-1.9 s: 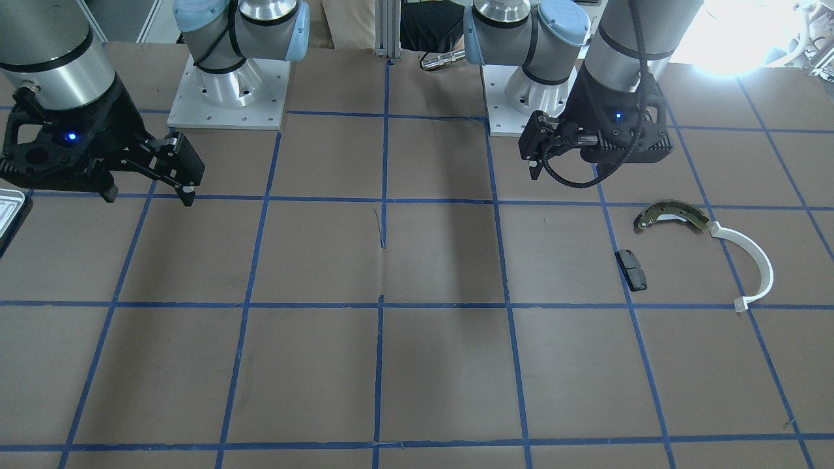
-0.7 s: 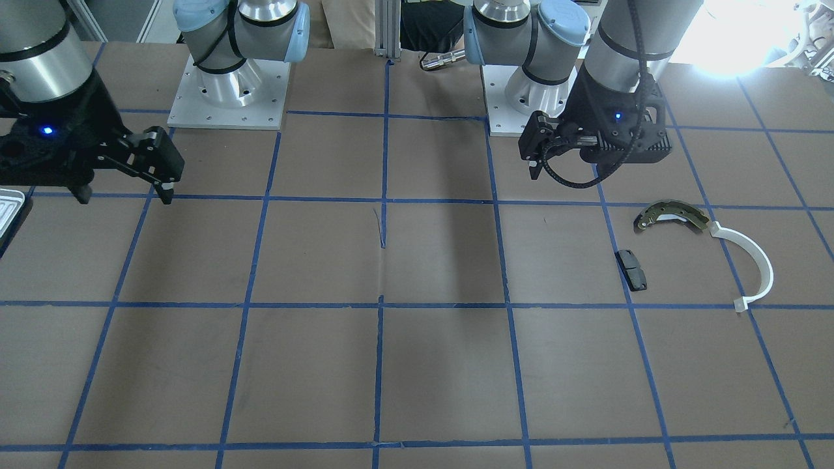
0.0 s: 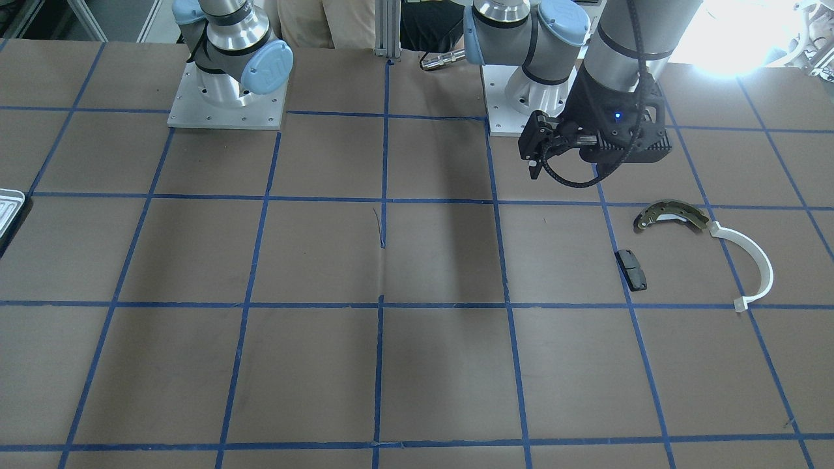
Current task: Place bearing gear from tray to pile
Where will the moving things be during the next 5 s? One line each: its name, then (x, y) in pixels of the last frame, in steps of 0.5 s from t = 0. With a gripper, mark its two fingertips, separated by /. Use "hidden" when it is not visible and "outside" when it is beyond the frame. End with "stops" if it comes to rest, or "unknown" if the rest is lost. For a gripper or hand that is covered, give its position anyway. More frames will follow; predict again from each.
robot's right gripper: outside outside outside outside outside outside (61, 226)/(53, 226) (232, 243)/(225, 241) (358, 270)/(351, 268) (377, 279)/(362, 276) (332, 287)/(282, 279)

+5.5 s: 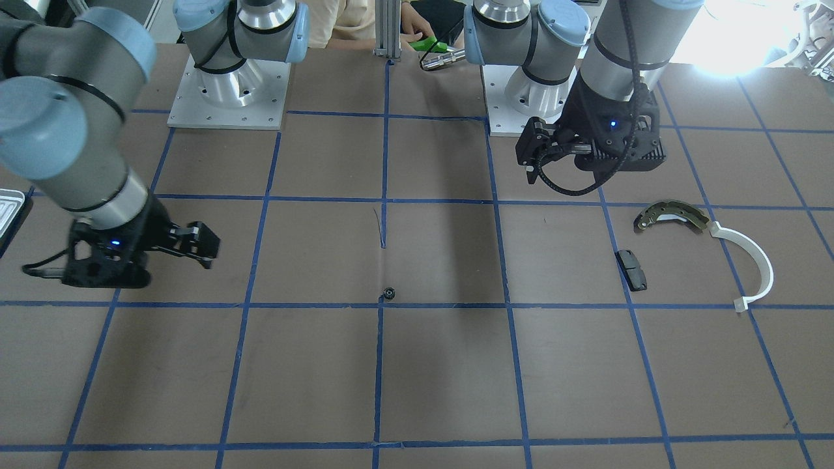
robot's left gripper: (581, 189)/(522, 188) (474, 227)/(420, 221) (429, 255)/(380, 256) (428, 278)/(381, 281) (415, 289)/(370, 294) (404, 292)/(370, 298) (393, 296)/(381, 298) (452, 310)/(440, 311) (580, 310)/(567, 311) (658, 303)/(645, 303) (683, 294)/(671, 294)
robot's right gripper: (161, 255)/(98, 257) (13, 233)/outside outside outside outside outside outside outside outside outside outside

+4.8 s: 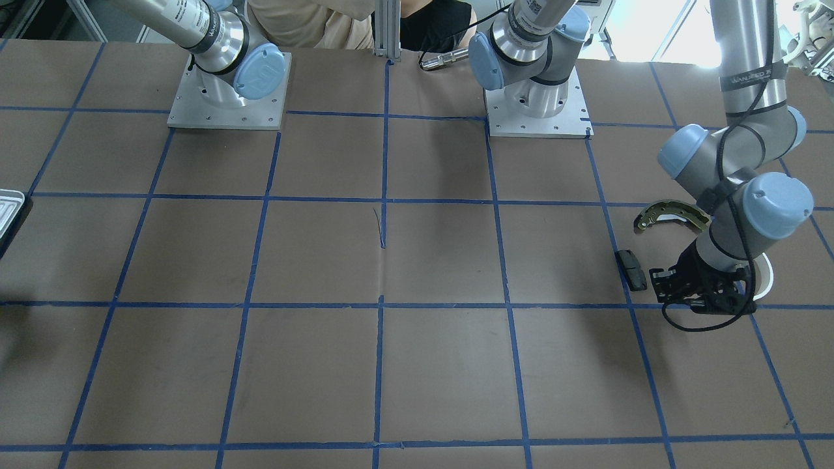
small black bearing gear: hidden hidden hidden (281, 264) (367, 262) (379, 335) (380, 354) (382, 358) hidden hidden hidden
robot's left gripper: (678, 297)/(666, 297) (686, 290)/(669, 290) (689, 280)/(645, 278) (661, 272)/(613, 270) (646, 267)/(595, 268) (637, 262)/(587, 266) (611, 266)/(564, 269) (548, 300)/(497, 299) (453, 334)/(401, 326) (406, 357)/(355, 353) (395, 356)/(350, 354)
robot's right gripper: outside outside (125, 257)/(113, 258) (304, 252)/(293, 252) (380, 253)/(370, 253) (393, 255)/(352, 254) (312, 230)/(246, 227) (232, 175)/(165, 170) (223, 179)/(153, 175) stops

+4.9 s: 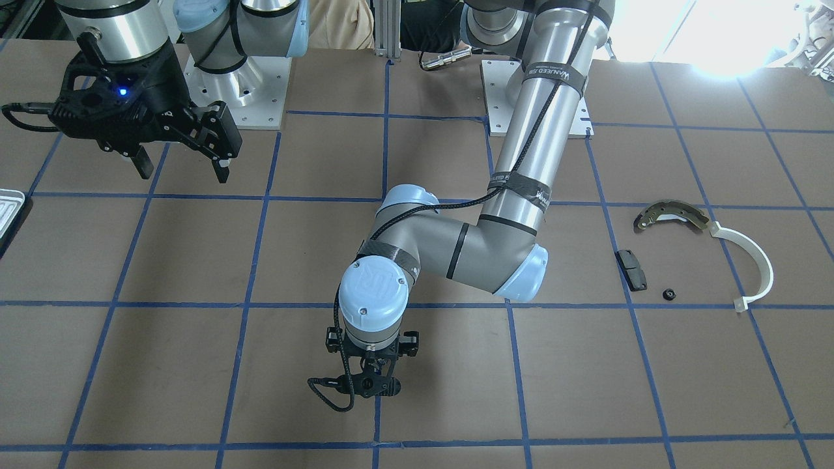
robot's left gripper: (395, 355)/(350, 353) (391, 355)/(357, 353) (382, 354)/(370, 354) (415, 356)/(402, 355) (533, 340)/(520, 339) (646, 317)/(634, 314) (706, 303)/(695, 300) (697, 294)/(687, 291) (692, 290)/(678, 286) (706, 291)/(665, 280) (655, 281)/(604, 273)

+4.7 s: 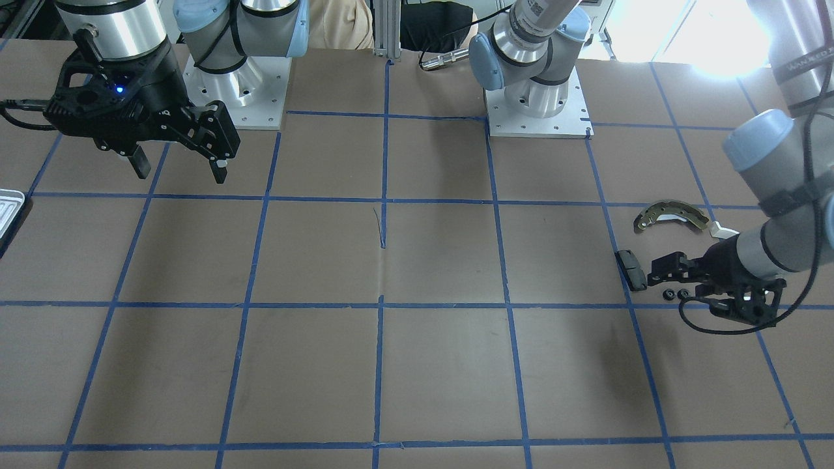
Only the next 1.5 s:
robot's left gripper: (695, 292)/(651, 281) (636, 268)/(581, 262) (579, 197)/(514, 184) (577, 178)/(511, 165)

